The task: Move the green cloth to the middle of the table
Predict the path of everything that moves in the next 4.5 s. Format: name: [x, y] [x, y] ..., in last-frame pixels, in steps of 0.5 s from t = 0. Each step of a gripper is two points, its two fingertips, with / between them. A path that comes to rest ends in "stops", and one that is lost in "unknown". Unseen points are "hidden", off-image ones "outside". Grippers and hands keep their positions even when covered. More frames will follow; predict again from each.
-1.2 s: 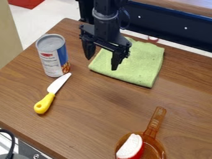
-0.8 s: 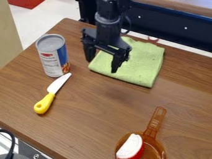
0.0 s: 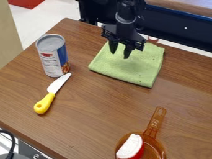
green cloth: [130, 62] [130, 62] [128, 65] [122, 73] [114, 84] [109, 93] [106, 97] stops
black robot gripper: [113, 54]/[126, 58] [124, 58]/[128, 60] [124, 66]/[128, 67] [119, 74]/[122, 75] [111, 85]/[115, 87] [104, 93]/[108, 95] [100, 98]/[104, 99] [98, 95]/[104, 97] [92, 79]/[110, 81] [87, 60]/[116, 62]

